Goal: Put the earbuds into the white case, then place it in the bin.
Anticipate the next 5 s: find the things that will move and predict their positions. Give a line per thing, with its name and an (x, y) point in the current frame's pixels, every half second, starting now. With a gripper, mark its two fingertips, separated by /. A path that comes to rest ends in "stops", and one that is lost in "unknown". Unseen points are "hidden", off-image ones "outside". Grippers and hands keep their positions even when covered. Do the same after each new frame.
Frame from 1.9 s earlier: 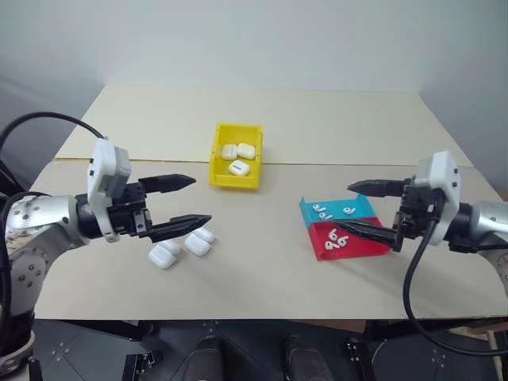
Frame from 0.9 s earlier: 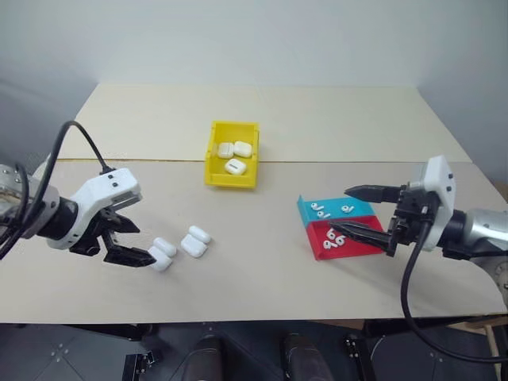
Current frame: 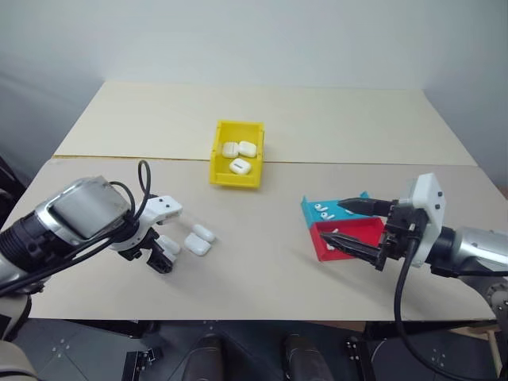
white earbud case: (165, 250) (167, 246) (168, 242) (169, 239) (169, 239) (169, 239) (170, 241) (168, 241) (161, 241) stops
left gripper: (157, 244)/(171, 270) (150, 242)/(160, 261) (142, 241)/(149, 251) (135, 230)/(144, 242) (153, 215)/(164, 237) (174, 226)/(177, 231) (190, 233)/(193, 237) (186, 236)/(188, 241) (172, 251)/(174, 257) (141, 254)/(143, 259) (144, 241)/(146, 246)
right gripper: (337, 203)/(319, 234) (336, 204)/(319, 235) (335, 204)/(319, 235) (335, 206)/(317, 237) (334, 206)/(317, 237) (333, 207)/(316, 238) (330, 207)/(313, 239) (330, 207)/(313, 239) (330, 209)/(312, 241) stops

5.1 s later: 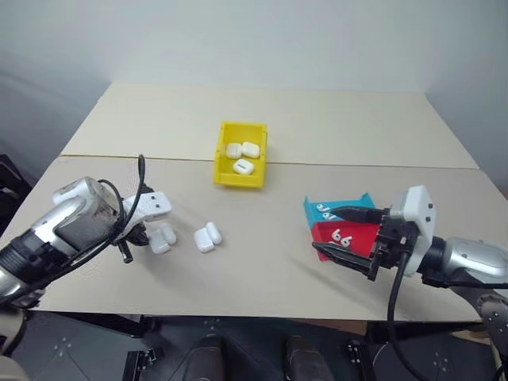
white earbud case: (161, 238) (163, 237) (164, 237) (164, 238) (164, 239) (164, 240) (165, 240) (165, 240) (156, 212) (222, 181) (267, 187)
left gripper: (146, 238)/(148, 243) (136, 234)/(138, 240) (146, 219)/(145, 238) (153, 215)/(148, 244) (158, 221)/(152, 253) (161, 226)/(155, 261) (164, 227)/(158, 262) (164, 229)/(162, 256) (155, 201)/(161, 230) (221, 178)/(234, 205) (266, 181)/(279, 215)
right gripper: (329, 211)/(311, 244) (331, 216)/(312, 250) (326, 214)/(310, 248) (323, 213)/(309, 249) (323, 215)/(308, 251) (322, 217)/(307, 254) (322, 219)/(306, 255) (321, 221)/(306, 258) (325, 221)/(311, 257) (343, 194)/(329, 228) (340, 211)/(342, 240)

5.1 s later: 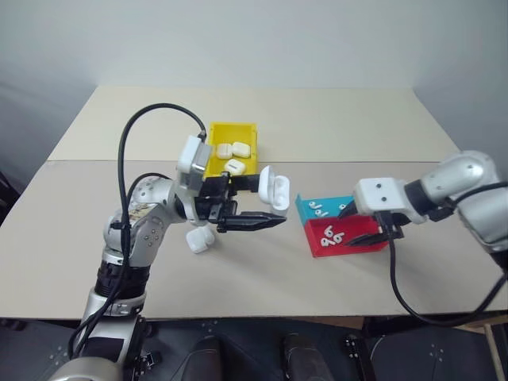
white earbud case: (274, 190) (276, 197) (274, 198) (273, 198) (273, 198) (279, 188) (294, 183) (293, 185) (290, 186) (281, 183) (279, 183)
white earbud: (341, 238) (341, 238) (340, 239) (340, 239) (340, 240) (339, 167) (316, 148) (298, 167) (296, 173) (287, 167) (283, 167)
left gripper: (274, 183)/(287, 219) (275, 189)/(289, 225) (273, 190)/(287, 225) (273, 190)/(287, 224) (272, 190)/(287, 224) (279, 180)/(293, 215) (293, 176)/(306, 213) (291, 178)/(304, 215) (289, 179)/(301, 215) (280, 176)/(294, 210) (278, 177)/(293, 210)
right gripper: (338, 217)/(344, 244) (332, 226)/(342, 245) (335, 230)/(342, 244) (337, 233)/(341, 244) (338, 236)/(341, 244) (337, 164)/(334, 172) (314, 143)/(308, 154) (297, 162)/(291, 175) (306, 161)/(299, 180) (336, 145)/(330, 170) (331, 179)/(339, 198)

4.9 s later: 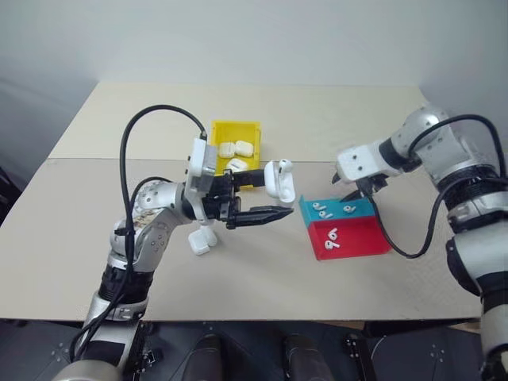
white earbud: (284, 167) (280, 167) (284, 167) (289, 166) (289, 166) (290, 166) (291, 167) (293, 168) (297, 190) (296, 215) (291, 207)
right gripper: (332, 182)/(340, 201) (329, 166)/(334, 187) (332, 134)/(331, 138) (303, 154)/(303, 158) (299, 160)/(299, 164) (301, 163)/(301, 167) (303, 161)/(303, 164) (298, 159)/(299, 163) (299, 163)/(300, 168) (319, 175)/(319, 181) (345, 194)/(346, 205)

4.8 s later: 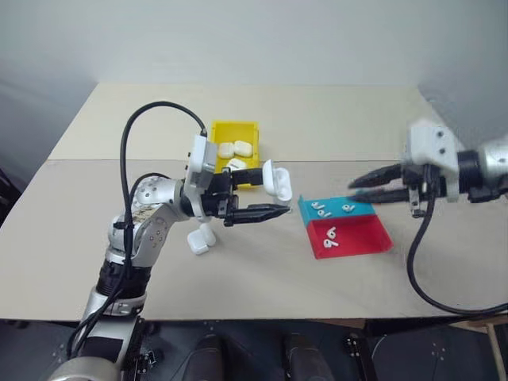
white earbud case: (277, 182) (278, 185) (280, 187) (281, 190) (285, 184) (288, 178) (292, 173) (294, 174) (295, 176) (294, 177) (289, 178)
white earbud: (331, 244) (331, 244) (331, 244) (331, 244) (325, 209) (319, 174) (311, 146) (300, 151) (300, 161) (299, 168) (294, 169)
left gripper: (277, 175)/(291, 209) (278, 177)/(292, 211) (279, 180)/(293, 213) (280, 183)/(294, 215) (284, 177)/(298, 210) (288, 171)/(301, 205) (291, 166)/(304, 201) (294, 167)/(307, 200) (294, 170)/(307, 203) (293, 171)/(306, 205) (288, 172)/(302, 205)
right gripper: (348, 187)/(348, 198) (341, 204)/(343, 216) (335, 222)/(337, 235) (329, 237)/(332, 250) (323, 202)/(323, 215) (317, 166)/(314, 179) (309, 139)/(303, 151) (298, 144)/(292, 156) (300, 147)/(292, 169) (306, 147)/(296, 184) (322, 170)/(317, 195)

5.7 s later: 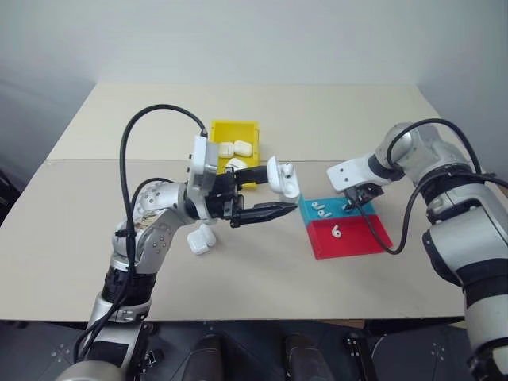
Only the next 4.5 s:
white earbud case: (283, 179) (279, 179) (277, 178) (275, 178) (274, 176) (275, 167) (278, 167) (287, 170) (295, 173) (303, 175)
white earbud: (287, 169) (283, 168) (280, 168) (278, 168) (278, 167) (279, 157) (283, 157) (291, 161) (300, 164) (307, 166)
white earbud: (348, 208) (344, 207) (341, 206) (339, 206) (333, 191) (316, 150) (285, 164) (294, 171) (303, 178) (311, 183)
left gripper: (282, 173)/(298, 206) (278, 173)/(295, 205) (275, 172)/(292, 204) (273, 172)/(290, 204) (273, 171)/(290, 202) (273, 161)/(290, 192) (278, 162)/(293, 193) (287, 164)/(300, 195) (295, 167)/(307, 197) (303, 167)/(314, 198)
right gripper: (345, 202)/(346, 211) (346, 202)/(349, 211) (342, 202)/(345, 211) (338, 201)/(341, 210) (332, 186)/(333, 196) (316, 144)/(311, 156) (286, 158)/(280, 168) (282, 153)/(279, 161) (279, 147)/(277, 154) (273, 156)/(272, 160)

